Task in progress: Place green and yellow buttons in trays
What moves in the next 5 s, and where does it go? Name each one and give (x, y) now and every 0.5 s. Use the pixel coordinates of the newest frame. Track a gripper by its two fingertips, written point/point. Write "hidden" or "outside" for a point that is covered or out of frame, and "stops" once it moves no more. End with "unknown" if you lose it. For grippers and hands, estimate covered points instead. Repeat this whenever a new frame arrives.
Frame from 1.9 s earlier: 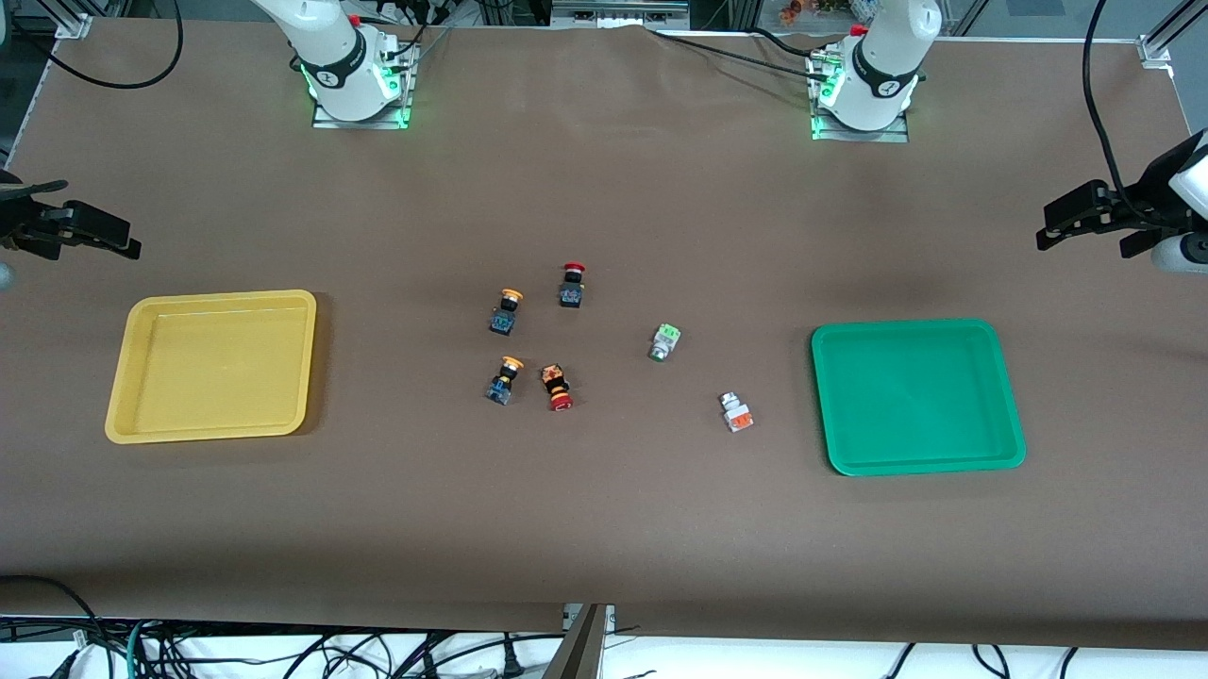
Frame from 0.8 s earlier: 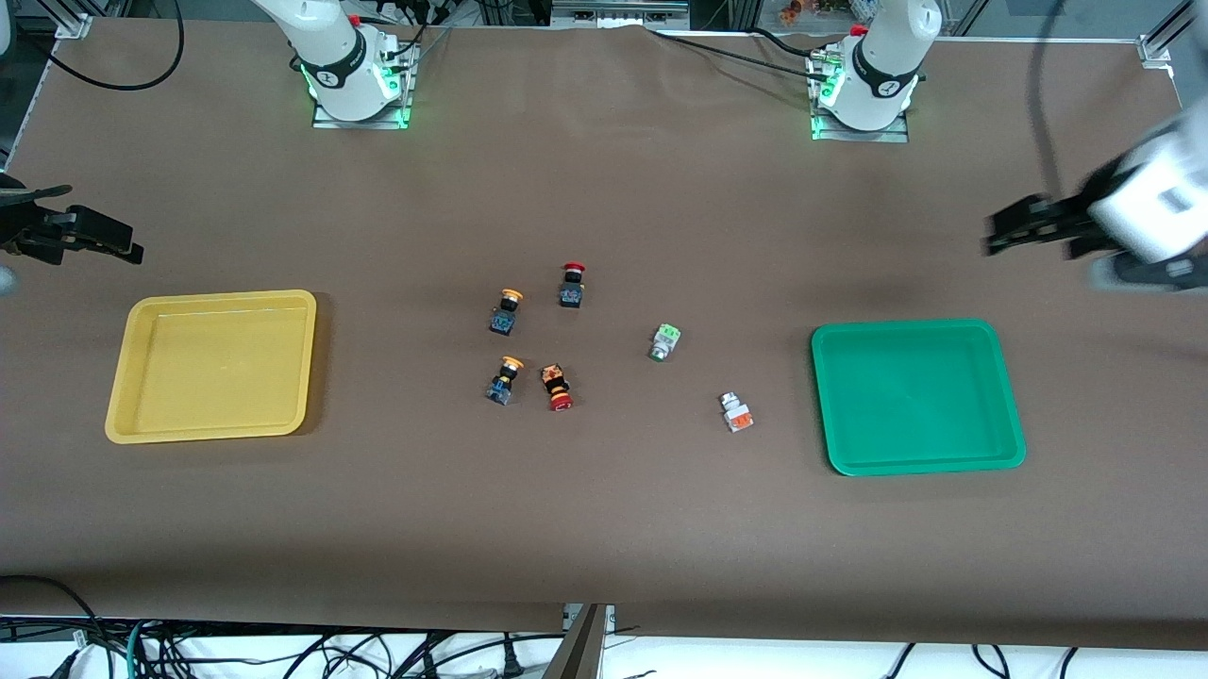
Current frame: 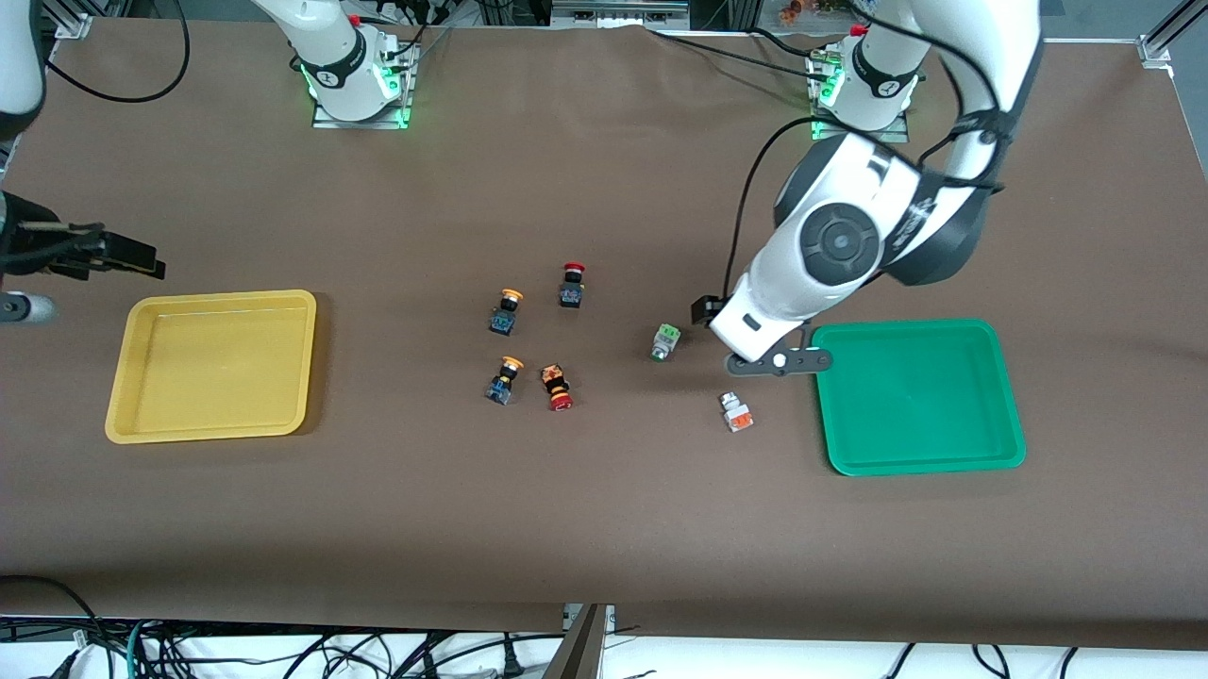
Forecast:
white button with green end: (664, 341) (664, 341) hidden hidden hidden hidden (863, 385) hidden (876, 387) stops
yellow-capped black button: (506, 311) (506, 311) (506, 311) (506, 311) (506, 311) (506, 311) (487, 314) (346, 335) (219, 352) (206, 359) (209, 360)
robot's left gripper: (708, 321)/(767, 318) (677, 327)/(734, 326) (653, 337)/(703, 336) (641, 334)/(688, 334) (660, 345)/(685, 345) (762, 361)/(790, 368) (853, 376)/(884, 387) (786, 363)/(836, 381) (685, 359)/(736, 367) (700, 385)/(749, 382) (699, 390)/(743, 386)
robot's right gripper: (90, 273)/(159, 273) (180, 336)/(242, 335) (310, 357)/(368, 365) (425, 337)/(475, 351) (463, 323)/(508, 341) (478, 311)/(518, 326) (490, 316)/(511, 322) (309, 346)/(333, 348) (198, 355)/(221, 355) (184, 367)/(218, 365) (256, 400)/(310, 401)

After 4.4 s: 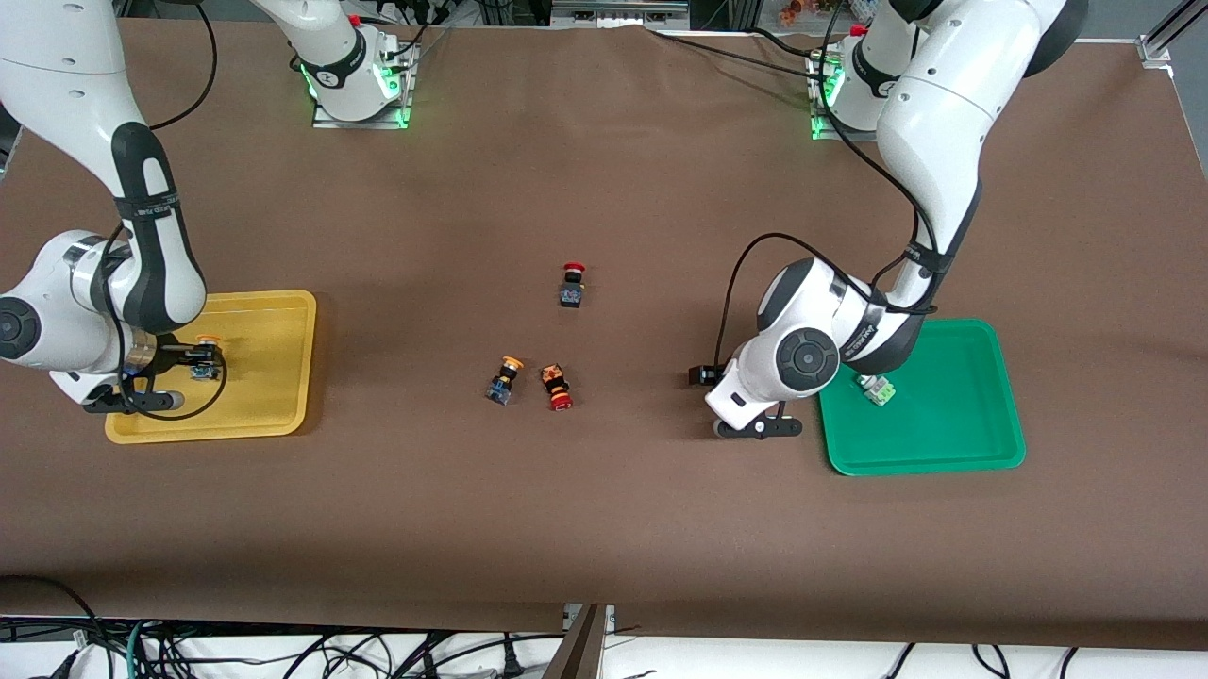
yellow-capped black button: (504, 379) (504, 379) (504, 379) (504, 379) (504, 379) (504, 379) (504, 379) (504, 379) (503, 376) (469, 374) (352, 375)
robot's left gripper: (702, 378)/(752, 377) (698, 389)/(745, 383) (718, 404)/(752, 400) (740, 415)/(761, 413) (850, 426)/(873, 428) (913, 401)/(937, 404) (988, 404)/(1043, 414) (1096, 349)/(1176, 360) (1124, 302)/outside (1107, 273)/(1186, 277) (1095, 278)/(1171, 278)
robot's right gripper: (191, 362)/(216, 361) (216, 394)/(270, 392) (376, 386)/(428, 397) (458, 393)/(505, 409) (472, 396)/(515, 412) (470, 411)/(482, 415) (415, 407)/(423, 409) (475, 390)/(515, 401) (478, 393)/(502, 400) (484, 394)/(500, 398) (378, 408)/(396, 409)

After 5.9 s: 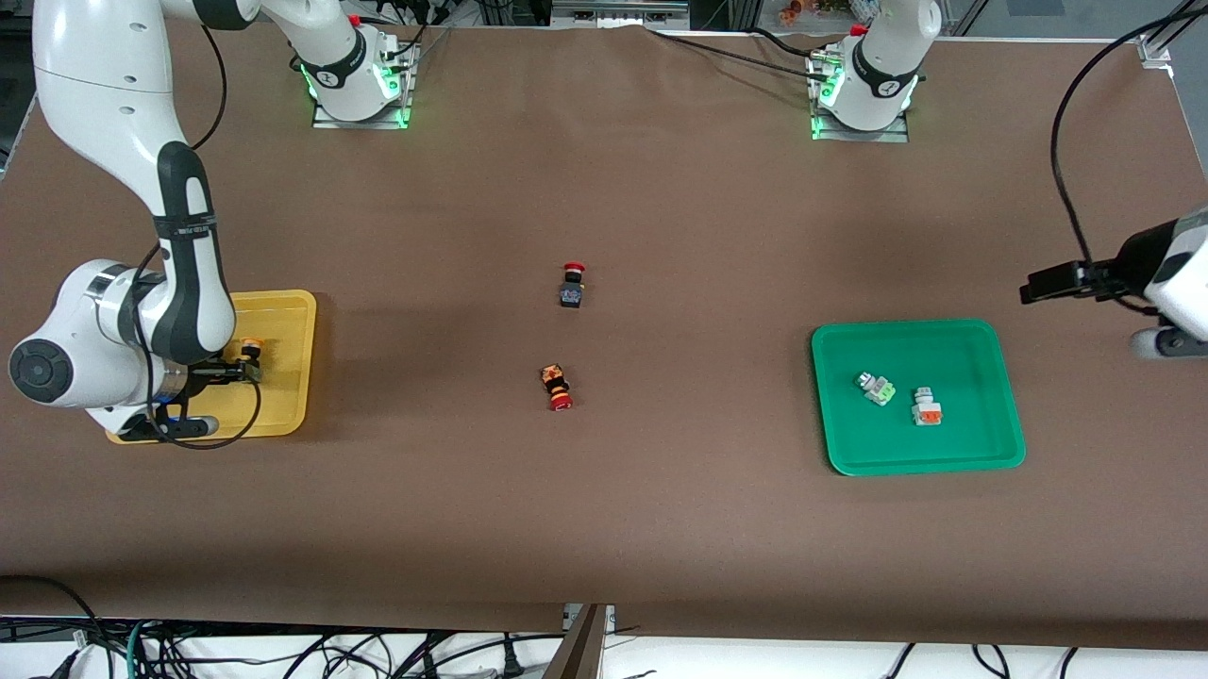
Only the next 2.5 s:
robot's left gripper: (1026, 294)/(1095, 291) (1017, 303)/(1088, 298) (1022, 201)/(1098, 190) (1010, 209)/(1086, 202) (1010, 218)/(1084, 213) (1022, 222)/(1098, 218)
robot's right gripper: (222, 376)/(246, 375) (183, 395)/(239, 391) (152, 392)/(213, 386) (124, 312)/(189, 309) (54, 238)/(131, 236) (56, 229)/(133, 226)

